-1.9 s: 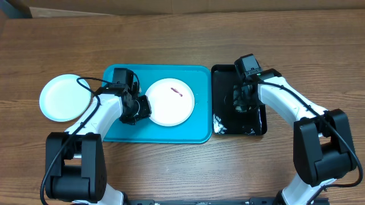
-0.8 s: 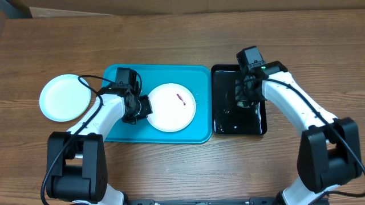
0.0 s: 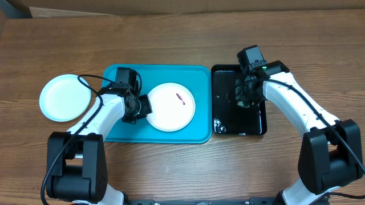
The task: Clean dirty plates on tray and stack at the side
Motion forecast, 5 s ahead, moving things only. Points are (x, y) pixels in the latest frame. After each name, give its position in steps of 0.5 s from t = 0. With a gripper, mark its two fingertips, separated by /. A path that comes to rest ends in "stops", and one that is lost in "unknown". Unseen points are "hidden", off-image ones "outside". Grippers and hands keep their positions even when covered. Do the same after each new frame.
green sponge: (244, 95) (245, 91) (224, 90) (200, 90) (178, 89) hidden hidden hidden (178, 86) (239, 81) (241, 87)
robot's right gripper: (247, 95)/(247, 95) (248, 90)/(248, 90) (248, 91)/(248, 91) (234, 88)/(234, 88) (183, 92)/(183, 91) (184, 93)/(184, 93) (182, 94)/(182, 94) (172, 103)/(172, 103) (180, 86)/(180, 86) (243, 83)/(243, 83) (244, 96)/(245, 96)

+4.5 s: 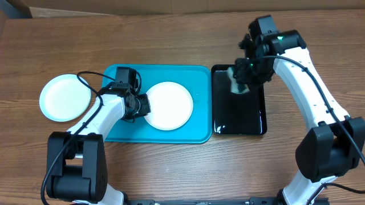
white plate: (169, 106) (169, 106) (169, 106) (169, 102) (168, 91) (168, 81) (188, 78) (212, 76) (232, 73) (246, 63) (240, 72)
green sponge: (238, 80) (241, 86) (243, 93) (244, 96) (244, 96) (244, 96) (244, 96) (244, 96) (244, 96) hidden hidden
robot's left gripper: (140, 111)/(145, 110) (140, 112)/(147, 110) (140, 112)/(147, 110) (145, 114)/(149, 113) (146, 110)/(146, 110) (143, 86)/(143, 86) (154, 72)/(154, 72) (189, 72)/(189, 73) (208, 71)/(208, 71) (230, 57)/(230, 57) (225, 67)/(225, 67)
robot's right gripper: (240, 81)/(240, 81) (245, 96)/(245, 96) (238, 89)/(253, 91) (263, 66)/(284, 73) (274, 67)/(300, 78) (274, 67)/(299, 78) (274, 60)/(300, 72) (304, 50)/(326, 66) stops

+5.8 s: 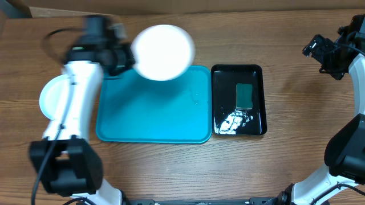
white plate: (163, 52) (50, 80) (59, 95) (65, 97) stops
robot's left gripper: (130, 61)/(130, 61) (37, 105)/(37, 105) (43, 122)/(47, 110) (72, 102)/(84, 82) (107, 88)/(129, 76) (108, 88)/(131, 76) (116, 94)/(125, 89) (110, 119)/(110, 119) (110, 130)/(110, 130) (111, 138)/(111, 138) (111, 139)/(111, 139)

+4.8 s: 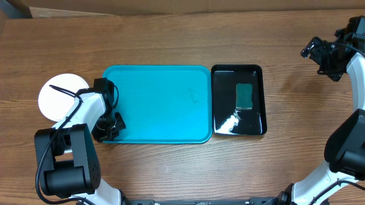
robot's left gripper: (111, 139)/(111, 139) (105, 116)/(113, 112) (101, 99)/(125, 85) stops
robot's right gripper: (302, 53)/(324, 69) (301, 52)/(322, 68) (286, 30)/(313, 42) (287, 32)/(315, 44) (344, 56)/outside (323, 100)/(364, 97) (289, 107)/(321, 104) (268, 115)/(296, 113) (265, 117)/(295, 112) stops

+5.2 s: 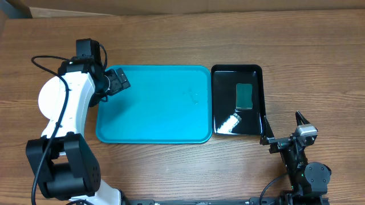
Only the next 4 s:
robot's left gripper: (101, 98)/(125, 85) (113, 81)/(143, 72) (110, 128)/(139, 120) (101, 103)/(130, 104) (97, 113)/(125, 112) (106, 120)/(136, 121) stops

